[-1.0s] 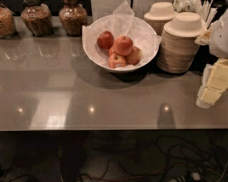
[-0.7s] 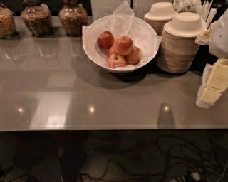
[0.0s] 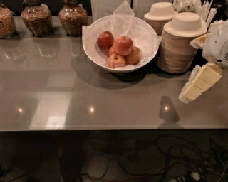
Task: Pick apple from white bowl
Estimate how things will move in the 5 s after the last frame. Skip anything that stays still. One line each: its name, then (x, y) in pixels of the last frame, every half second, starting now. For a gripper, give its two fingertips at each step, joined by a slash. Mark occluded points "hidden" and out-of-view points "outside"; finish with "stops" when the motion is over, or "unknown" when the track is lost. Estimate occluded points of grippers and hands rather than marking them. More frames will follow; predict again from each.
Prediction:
red-yellow apple: (123, 45) (123, 45) (123, 45) (123, 45) (123, 45) (123, 45) (123, 45) (123, 45) (123, 45) (126, 45) (132, 45)
robot gripper with yellow fingers: (183, 100)/(192, 43) (165, 83)/(183, 33) (152, 68)/(173, 22) (136, 63)/(155, 19) (123, 61)/(140, 20) (118, 62)/(134, 22) (117, 63)/(130, 24) (118, 62)/(129, 29) (119, 58)/(127, 36) (123, 57)/(129, 37) (129, 57)/(135, 37)

